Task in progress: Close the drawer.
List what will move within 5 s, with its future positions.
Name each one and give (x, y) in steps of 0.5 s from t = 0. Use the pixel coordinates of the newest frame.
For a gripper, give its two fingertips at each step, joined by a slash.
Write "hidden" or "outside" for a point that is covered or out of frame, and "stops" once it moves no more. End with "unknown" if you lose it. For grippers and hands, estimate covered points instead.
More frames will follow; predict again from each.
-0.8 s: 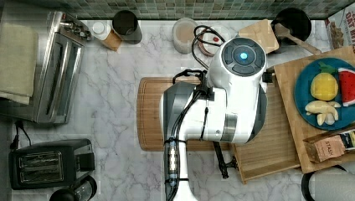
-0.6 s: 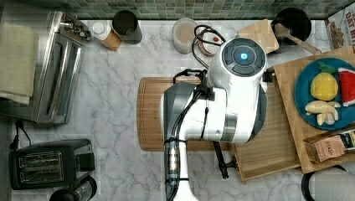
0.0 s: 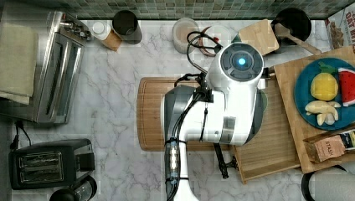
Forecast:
wooden drawer with black handle: (260, 128) (260, 128) (260, 128) (260, 128) (260, 128) (260, 128) (260, 128) (261, 127) (267, 125) (277, 123) (289, 120)
small green bowl: (252, 102) (252, 102) (252, 102) (252, 102) (252, 102) (252, 102) (252, 102) (254, 102) (259, 100) (270, 98) (281, 95)
gripper: (217, 95)/(212, 92) (206, 105)/(202, 104) (189, 111)/(183, 112) (181, 117)/(177, 119) (184, 124)/(180, 126) (186, 140)/(183, 142) (194, 146)/(190, 148) (212, 143)/(208, 144) (218, 138)/(214, 140) (231, 138)/(227, 139) (245, 133)/(241, 135)

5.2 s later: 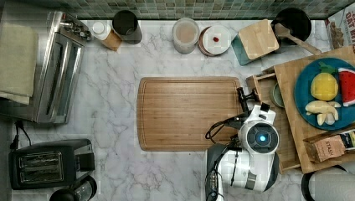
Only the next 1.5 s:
wooden drawer with black handle: (293, 118) (301, 116) (312, 113) (312, 113)
gripper: (249, 132)/(245, 134) (258, 128)/(253, 130) (270, 126)/(266, 127) (271, 125)/(267, 127)

